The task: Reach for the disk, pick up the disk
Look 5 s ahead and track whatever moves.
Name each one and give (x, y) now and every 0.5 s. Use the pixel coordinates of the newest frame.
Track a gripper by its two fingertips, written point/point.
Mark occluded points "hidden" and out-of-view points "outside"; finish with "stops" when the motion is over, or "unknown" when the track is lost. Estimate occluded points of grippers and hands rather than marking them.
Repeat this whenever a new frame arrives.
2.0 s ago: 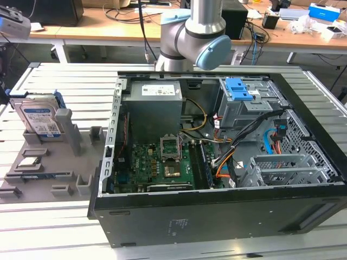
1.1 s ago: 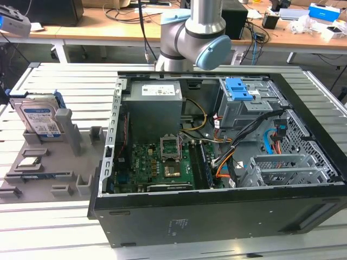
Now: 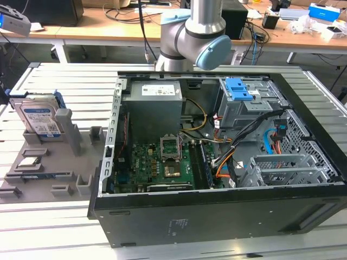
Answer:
black two-finger gripper: (4, 103)/(6, 100) (2, 107)/(7, 96) (1, 109)/(9, 93) (1, 107)/(10, 90) (4, 103)/(13, 87) (9, 98)/(17, 83) (11, 94)/(19, 79) (13, 94)/(21, 80) (16, 98)/(24, 83) (18, 101)/(25, 86) (20, 104)/(27, 90)

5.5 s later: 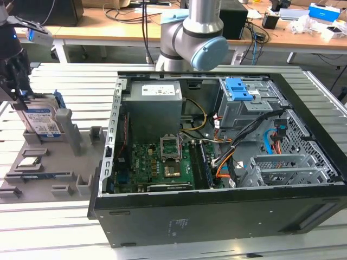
black two-finger gripper: (22, 109)/(29, 95) (24, 113)/(31, 99) (26, 117)/(33, 103) (27, 118)/(34, 105) (29, 117)/(33, 109) (29, 116)/(33, 109) (29, 116)/(32, 109) (28, 115)/(32, 108) (27, 114)/(31, 107) (27, 113)/(30, 106) (25, 110)/(29, 103)

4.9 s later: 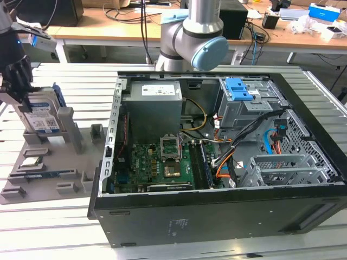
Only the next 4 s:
hard disk in blue caddy: (38, 110) (37, 107) (36, 104) (35, 101) (33, 98) (32, 95) (30, 88) (27, 79) (24, 68)
black two-finger gripper: (25, 111)/(29, 104) (24, 108)/(28, 101) (22, 105)/(26, 97) (21, 102)/(24, 95) (19, 98)/(23, 91) (17, 95)/(21, 88) (13, 87)/(17, 80) (8, 77)/(12, 70) (3, 66)/(7, 59)

